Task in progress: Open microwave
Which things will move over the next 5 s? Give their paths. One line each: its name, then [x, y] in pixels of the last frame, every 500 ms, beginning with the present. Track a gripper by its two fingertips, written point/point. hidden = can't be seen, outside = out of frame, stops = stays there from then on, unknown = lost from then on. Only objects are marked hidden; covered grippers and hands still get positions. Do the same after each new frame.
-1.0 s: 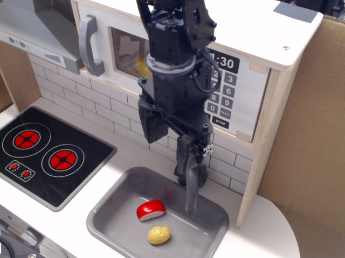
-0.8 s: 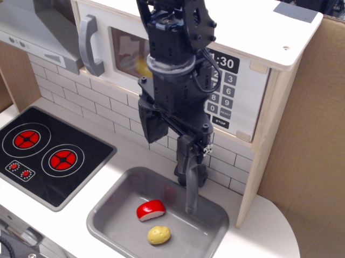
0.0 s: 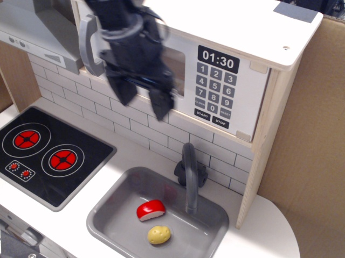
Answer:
white microwave door: [169, 70] [169, 70] [169, 70] [169, 70] [169, 70] [169, 71] [165, 74] [156, 85] [154, 88] stops
black robot gripper: [126, 105]/[161, 120] [90, 82]/[124, 94] [73, 73]/[107, 85] [61, 54]/[95, 64] [66, 49]/[94, 58] [73, 52]/[85, 57] [66, 59]/[78, 64] [41, 85]/[58, 96] [31, 60]/[58, 69] outside [76, 11]/[116, 17]

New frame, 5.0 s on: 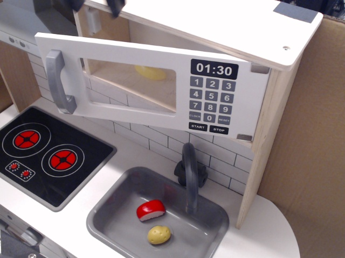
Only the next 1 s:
white microwave door: [154, 88] [152, 92] [141, 114]
black robot gripper: [76, 11]/[116, 17] [64, 40]/[101, 48] [60, 80]/[94, 87]

